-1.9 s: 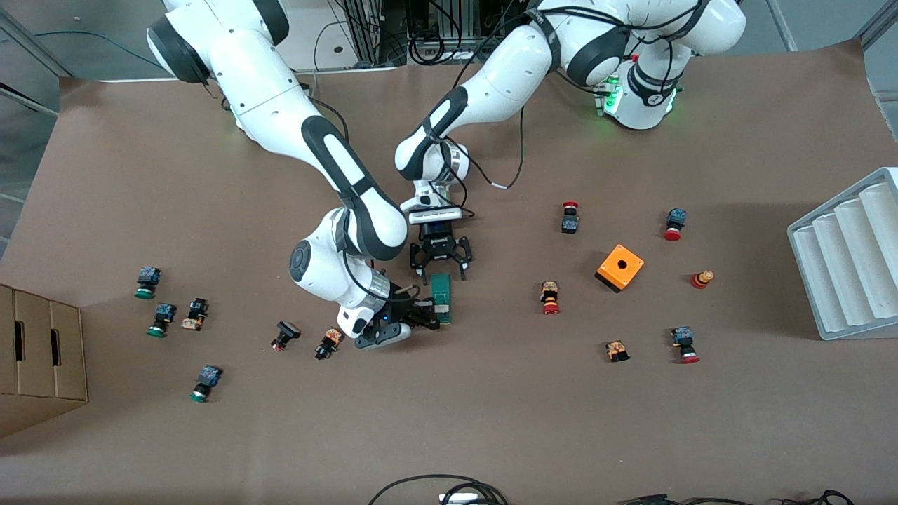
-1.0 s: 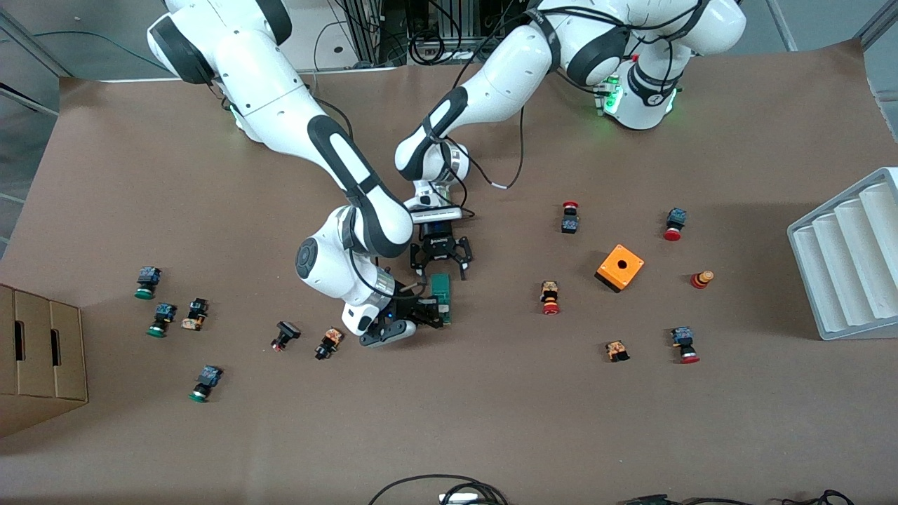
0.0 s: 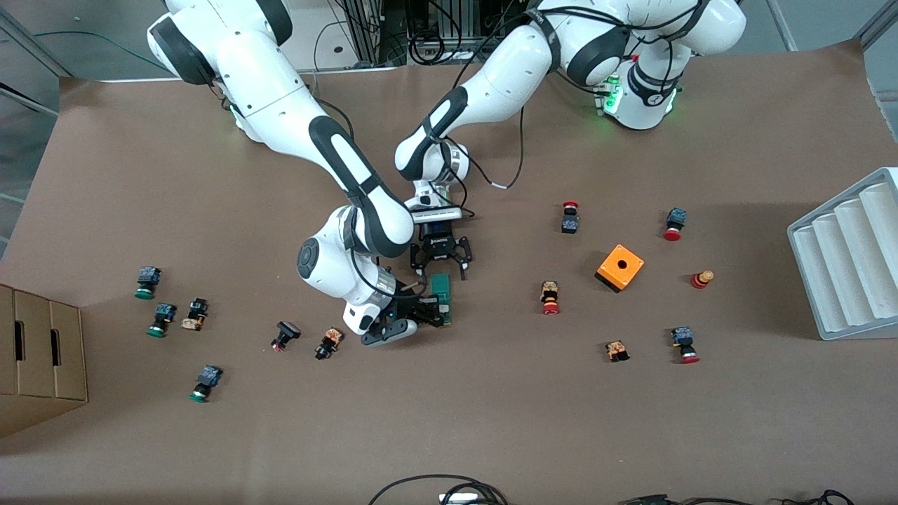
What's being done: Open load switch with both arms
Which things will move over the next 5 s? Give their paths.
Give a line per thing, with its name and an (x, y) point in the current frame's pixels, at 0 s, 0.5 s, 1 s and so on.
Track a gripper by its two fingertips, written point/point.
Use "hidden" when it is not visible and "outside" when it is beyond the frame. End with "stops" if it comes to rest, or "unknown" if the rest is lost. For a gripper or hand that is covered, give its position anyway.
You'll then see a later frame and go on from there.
robot's right gripper: (439, 323)/(442, 322) (439, 323)/(443, 322) (441, 321)/(444, 320) (440, 318)/(443, 317) (440, 315)/(443, 314) (441, 313)/(444, 311) (443, 309)/(446, 307) (442, 307)/(445, 305) stops

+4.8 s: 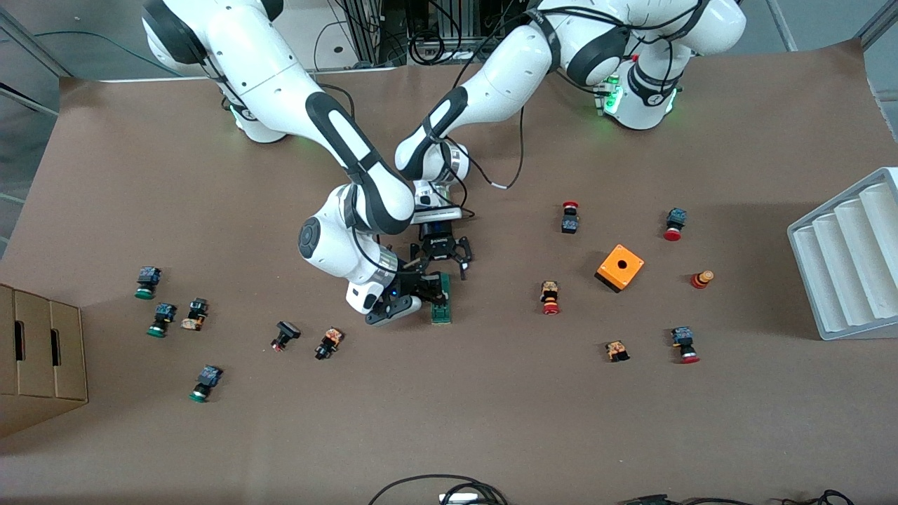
robot's right gripper: (441, 302)/(445, 300) (441, 300)/(444, 299) (440, 299)/(443, 297) (440, 296)/(443, 295) (441, 294)/(445, 292) (441, 292)/(444, 290) (440, 291)/(443, 289) (439, 291)/(442, 289) (438, 291)/(441, 289) (438, 291)/(441, 289) (437, 289)/(452, 281)

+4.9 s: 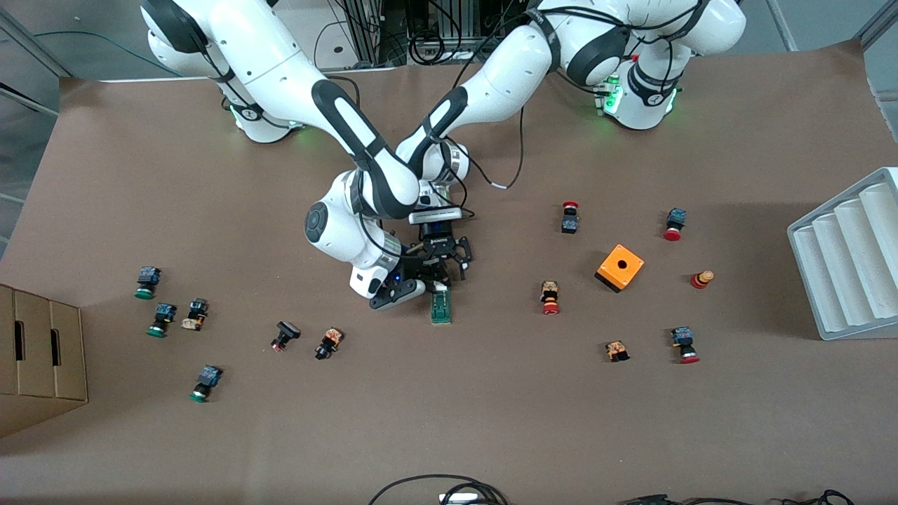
robot's left gripper: (427, 287)/(462, 282) (427, 287)/(462, 282) (427, 287)/(462, 282) (427, 287)/(462, 282) (427, 286)/(462, 280) (420, 281)/(455, 274) (410, 268)/(446, 260) (422, 258)/(455, 255) (436, 246)/(469, 254) (456, 247)/(495, 262) (531, 244)/(579, 265)
robot's right gripper: (436, 290)/(449, 284) (434, 287)/(459, 273) (423, 283)/(452, 264) (399, 284)/(427, 263) (331, 292)/(360, 269) (273, 297)/(305, 272) (202, 304)/(237, 285) (138, 310)/(185, 288) (135, 296)/(185, 281) (98, 271)/(151, 260) (85, 268)/(141, 257)

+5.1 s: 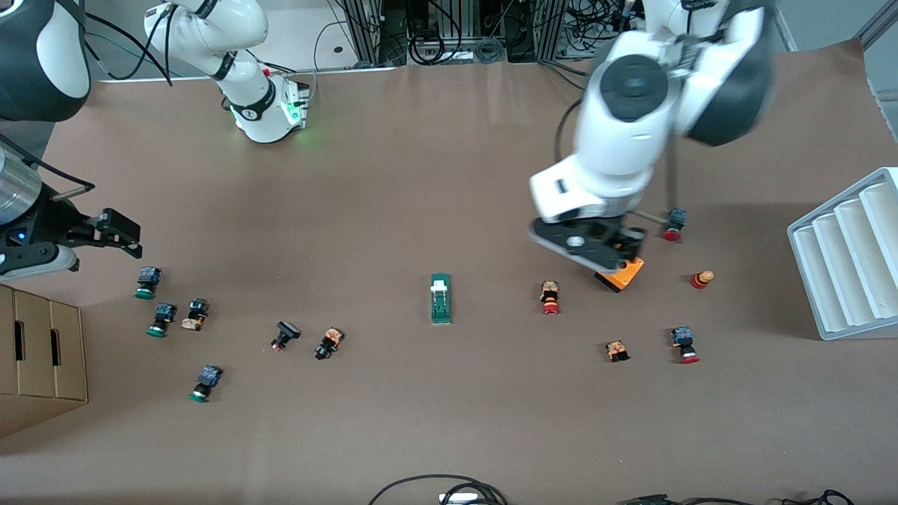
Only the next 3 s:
robot's left gripper: (561, 240)/(610, 263) (584, 233)/(634, 258) (606, 239)/(658, 262) (628, 240)/(682, 261) (660, 237)/(718, 251) (731, 228)/(794, 235) (742, 224)/(801, 218)

